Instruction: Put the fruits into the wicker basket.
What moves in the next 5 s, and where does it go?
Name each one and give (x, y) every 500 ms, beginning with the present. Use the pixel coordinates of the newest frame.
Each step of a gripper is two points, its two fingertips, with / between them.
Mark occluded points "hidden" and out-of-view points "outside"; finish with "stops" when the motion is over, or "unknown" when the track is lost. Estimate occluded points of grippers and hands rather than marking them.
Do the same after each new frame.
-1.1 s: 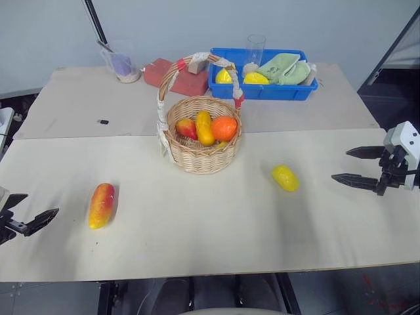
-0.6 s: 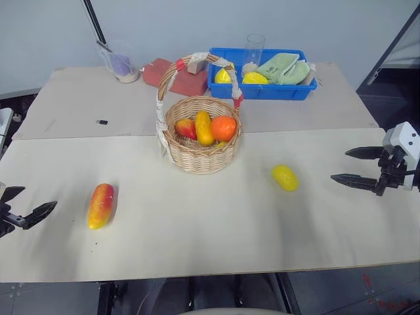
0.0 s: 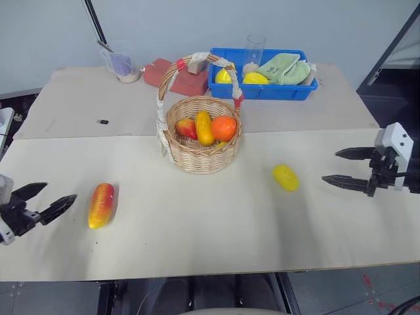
red-yellow mango: (102, 205) (102, 205) (116, 197) (135, 187) (185, 137) (201, 130) (196, 142) stops
yellow lemon: (287, 178) (287, 178) (287, 178) (287, 178) (287, 178) (287, 178) (287, 178) (287, 177) (238, 136) (192, 121) (181, 130)
left gripper: (48, 183)/(77, 195) (81, 186)/(109, 190) (104, 184)/(127, 190) (130, 177)/(148, 186) (180, 127)/(197, 144) (198, 111)/(216, 137) (209, 142)/(218, 177) (199, 161)/(204, 200) (168, 147)/(183, 181) (155, 130)/(177, 160) (160, 124)/(183, 154)
right gripper: (335, 154)/(322, 178) (275, 133)/(273, 168) (261, 138)/(261, 175) (257, 140)/(257, 178) (268, 130)/(261, 165) (282, 123)/(266, 154) (299, 154)/(280, 173) (290, 172)/(277, 185) (243, 133)/(230, 147) (217, 112)/(202, 133) (233, 103)/(213, 122)

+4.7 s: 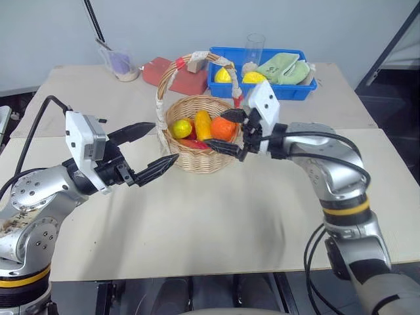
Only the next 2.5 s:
red-yellow mango: (196, 142) (196, 142) (189, 140) (216, 131) (256, 127) (270, 129)
yellow lemon: (182, 129) (181, 130) (180, 128) (211, 118) (255, 114) (271, 116)
wicker basket: (203, 127) (201, 127) (197, 124) (231, 115) (275, 113) (290, 116)
orange: (224, 128) (222, 129) (216, 130) (243, 127) (283, 130) (298, 134)
long yellow fruit: (205, 128) (203, 128) (201, 129) (232, 121) (276, 120) (293, 123)
red-yellow peach: (188, 129) (186, 129) (186, 128) (218, 118) (262, 113) (280, 114)
left gripper: (156, 124)/(179, 154) (163, 124)/(186, 154) (164, 122)/(187, 152) (172, 118)/(195, 149) (184, 117)/(205, 149) (184, 123)/(204, 153)
right gripper: (220, 115)/(203, 141) (241, 95)/(220, 110) (239, 95)/(226, 101) (272, 93)/(266, 96) (316, 101)/(308, 102) (336, 106)/(316, 109)

